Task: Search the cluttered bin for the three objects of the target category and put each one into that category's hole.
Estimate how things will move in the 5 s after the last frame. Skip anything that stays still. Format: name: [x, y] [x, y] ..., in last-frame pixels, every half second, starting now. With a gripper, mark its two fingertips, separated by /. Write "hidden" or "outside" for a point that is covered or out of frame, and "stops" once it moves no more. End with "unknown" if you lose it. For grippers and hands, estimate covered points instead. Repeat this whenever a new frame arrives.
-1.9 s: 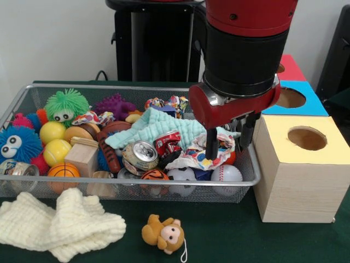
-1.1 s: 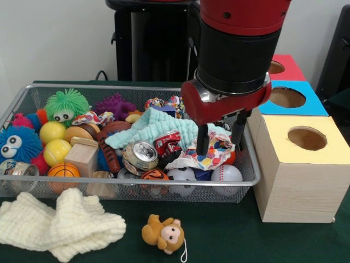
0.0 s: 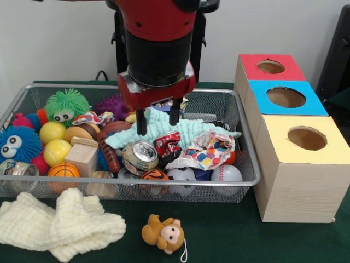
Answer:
blue puffer ball with eyes: [111, 159] [111, 159] [111, 159] [111, 159] [111, 159] [113, 161] [114, 158] [115, 157] [116, 156] [119, 153] [118, 137]
brown toy sausage: [109, 153] [109, 153] [109, 153] [109, 153] [109, 154] [105, 155] [96, 164] [96, 164] [96, 164] [95, 167] [95, 169]
gripper: [166, 127]/[143, 135] [149, 117]/[128, 125] [126, 115]/[107, 123] [115, 124]/[97, 131] [123, 130]/[105, 138] [128, 135]/[112, 145] [128, 145]/[112, 156] [125, 153]/[125, 153] [129, 154]/[129, 154] [129, 149]/[129, 149] [121, 127]/[121, 127]

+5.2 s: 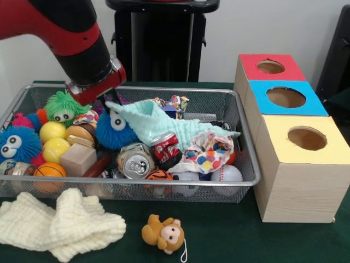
blue puffer ball with eyes: [117, 129] [95, 100] [75, 69] [63, 42] [68, 34] [74, 41] [76, 48] [73, 56] [64, 89] [59, 147] [74, 156]
mint green cloth: [165, 124] [146, 110] [115, 92] [96, 74] [99, 70] [104, 75] [106, 79] [103, 85] [100, 104] [103, 140] [112, 149]
gripper: [114, 116]/[114, 116] [93, 89]/[93, 89] [71, 49]/[71, 49] [59, 20]/[59, 20] [68, 17]/[68, 17] [73, 25]/[73, 25] [75, 31]/[75, 31] [73, 43]/[73, 43] [59, 49]/[59, 49] [52, 43]/[29, 51] [33, 35]/[12, 43]

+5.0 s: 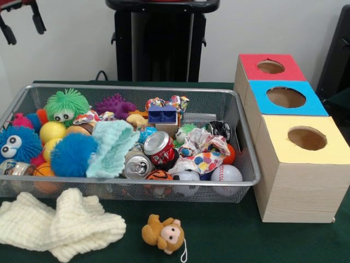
blue puffer ball with eyes: [74, 156] [75, 163] stops
gripper: [33, 35]/[12, 43] [40, 28]/[19, 35] [65, 45]/[44, 50] [121, 58]/[105, 65] [158, 72]/[144, 81] [168, 79]/[155, 89] [160, 81]/[147, 90] [163, 88]/[152, 97] [166, 93]/[153, 102] [178, 99]/[166, 108] [198, 105]/[186, 114]

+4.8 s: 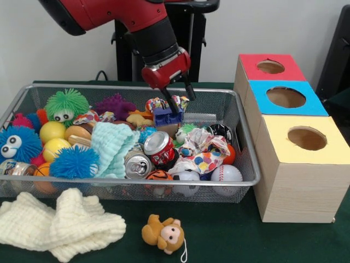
crumpled polka-dot paper: [201, 152] [201, 152] [201, 152] [200, 153] [200, 154] [199, 154] [200, 154] [201, 154] [203, 156] [204, 159] [203, 156]
gripper: [190, 102]/[178, 111] [202, 110]/[190, 120] [203, 124]/[191, 132] [208, 127]/[195, 136] [203, 130]/[190, 138] [193, 136]/[178, 142] [188, 141]/[172, 148] [209, 140]/[194, 149] [220, 137]/[205, 147] [219, 138]/[204, 146] [216, 137]/[204, 144]

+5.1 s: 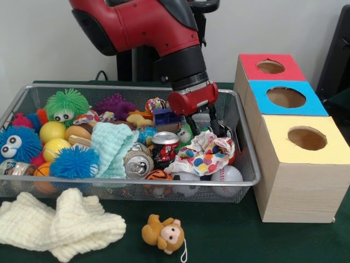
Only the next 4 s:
crushed red soda can: [165, 150] [165, 150] [164, 151] [163, 153] [165, 155] [168, 156] [167, 146] [166, 139] [166, 139]
gripper: [214, 136]/[202, 143] [198, 135]/[186, 141] [189, 135]/[176, 140] [178, 137]/[162, 142] [181, 137]/[163, 142] [196, 135]/[178, 143] [209, 134]/[193, 143] [219, 135]/[204, 145] [220, 136]/[205, 146]

